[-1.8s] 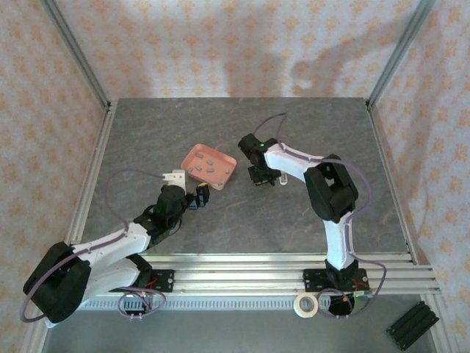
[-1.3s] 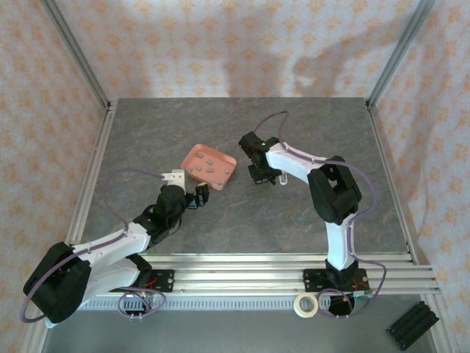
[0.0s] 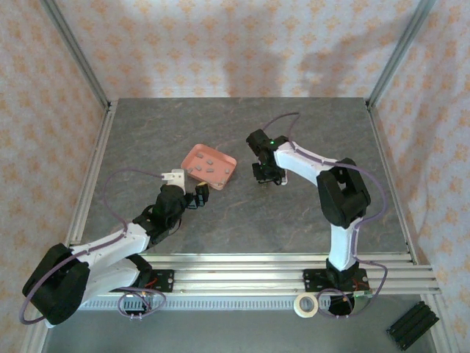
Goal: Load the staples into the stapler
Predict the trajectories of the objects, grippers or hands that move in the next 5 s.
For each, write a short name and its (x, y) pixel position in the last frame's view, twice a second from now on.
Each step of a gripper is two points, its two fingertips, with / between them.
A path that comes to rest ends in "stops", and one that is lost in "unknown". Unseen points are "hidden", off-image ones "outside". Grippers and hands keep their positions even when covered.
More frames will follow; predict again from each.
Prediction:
grey staple strip: hidden hidden hidden hidden hidden (247, 170) (243, 175) (241, 178) stops
robot's left gripper: (179, 183)/(203, 184) (179, 183)/(203, 184) (180, 184)/(204, 185) (184, 182)/(207, 184) (211, 173)/(227, 187) (226, 172)/(236, 191) (235, 170)/(242, 187) (239, 171)/(245, 186) (241, 172)/(245, 186) (241, 174)/(245, 185) (242, 177)/(244, 184)
robot's right gripper: (264, 180)/(269, 179) (265, 181)/(268, 181) (269, 179)/(269, 179) (270, 181)/(270, 181) (259, 166)/(260, 166) (248, 171)/(249, 171) (246, 176)/(247, 176) (245, 178)/(245, 179) stops

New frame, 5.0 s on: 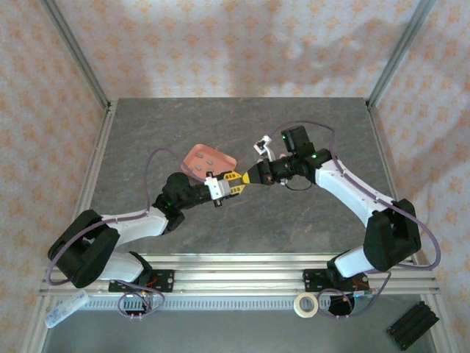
grey staple strip: (240, 180) hidden hidden hidden hidden hidden hidden (242, 221) stops
robot's left gripper: (242, 177)/(244, 184) (241, 183)/(242, 190) (224, 206)/(225, 212) (222, 214)/(221, 219) (231, 215)/(230, 220) (240, 217)/(239, 223) (244, 216)/(242, 225) (257, 207)/(256, 223) (245, 187)/(254, 204) (202, 182)/(222, 190) (186, 189)/(209, 195)
robot's right gripper: (243, 180)/(244, 180) (255, 171)/(259, 172) (278, 167)/(283, 171) (285, 170)/(290, 173) (286, 171)/(291, 174) (287, 173)/(292, 176) (287, 173)/(292, 176) (289, 174)/(294, 177) (280, 182)/(286, 184) (260, 196)/(267, 197) (250, 206)/(258, 208)

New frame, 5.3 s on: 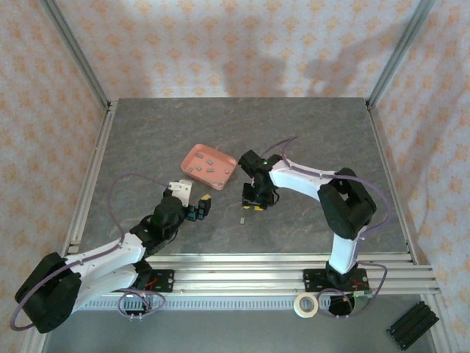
robot's left gripper: (182, 188)/(206, 195) (184, 186)/(208, 196) (184, 185)/(208, 195) (184, 184)/(208, 195) (184, 184)/(208, 195) (183, 183)/(208, 193) (182, 182)/(207, 193) (196, 180)/(219, 190) (214, 174)/(238, 184) (210, 169)/(234, 174) (209, 169)/(233, 174)
robot's right gripper: (248, 207)/(255, 208) (246, 208)/(255, 209) (242, 215)/(251, 216) (240, 217)/(248, 217) (240, 219)/(246, 219) (242, 219)/(245, 219) (241, 209)/(243, 209) (253, 187)/(256, 187) (266, 184)/(269, 184) (266, 179)/(268, 178) (264, 177)/(266, 176)

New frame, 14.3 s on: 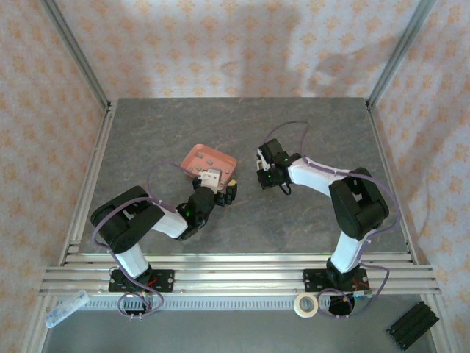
robot's left gripper: (209, 175)/(232, 181) (209, 175)/(232, 181) (209, 175)/(232, 181) (210, 174)/(233, 180) (210, 172)/(233, 178) (203, 172)/(227, 177) (175, 173)/(199, 170) (143, 160)/(167, 150) (130, 172)/(152, 159) (125, 172)/(147, 158) (125, 168)/(148, 157)
robot's right gripper: (265, 180)/(267, 179) (265, 178)/(267, 178) (266, 180)/(268, 179) (266, 180)/(268, 180) (264, 178)/(269, 177) (264, 174)/(269, 172) (243, 165)/(248, 163) (215, 161)/(222, 158) (208, 158)/(213, 152) (207, 159)/(207, 152) (208, 173)/(207, 166)

